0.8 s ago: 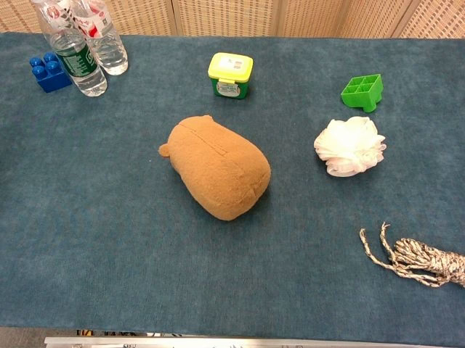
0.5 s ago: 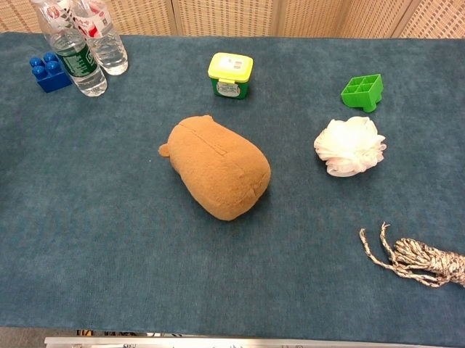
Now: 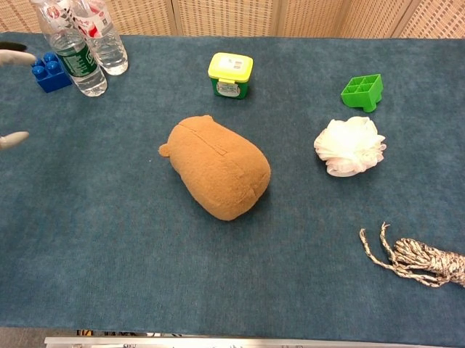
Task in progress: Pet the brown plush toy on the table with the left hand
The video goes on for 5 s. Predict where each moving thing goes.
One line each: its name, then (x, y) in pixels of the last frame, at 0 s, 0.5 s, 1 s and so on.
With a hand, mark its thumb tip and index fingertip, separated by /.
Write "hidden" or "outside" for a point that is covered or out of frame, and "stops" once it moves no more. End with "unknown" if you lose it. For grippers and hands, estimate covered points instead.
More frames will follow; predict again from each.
brown plush toy: (218, 166) (218, 166) (218, 166) (218, 166) (218, 166) (217, 166) (214, 163) (213, 162) (216, 166) (212, 163) (207, 156)
left robot hand: (28, 134)/(35, 59) (120, 164)/(154, 97) (178, 209)/(225, 142) (206, 231)/(256, 163) (226, 239)/(274, 173) (239, 243)/(283, 179) (236, 234)/(277, 173) (235, 225)/(274, 161) (248, 240)/(290, 175) (249, 241)/(289, 179) (236, 220)/(272, 158)

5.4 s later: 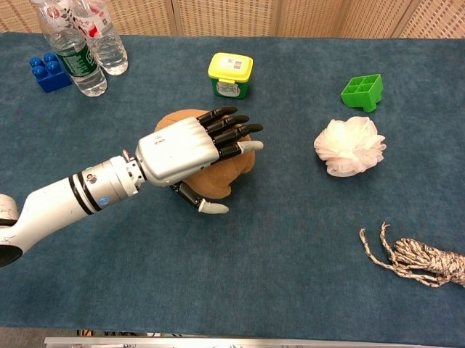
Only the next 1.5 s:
brown plush toy: (203, 152) (203, 153) (213, 164) (215, 166)
left robot hand: (227, 210)/(262, 146) (219, 211)/(254, 144) (213, 201)/(247, 132) (168, 156)/(187, 87)

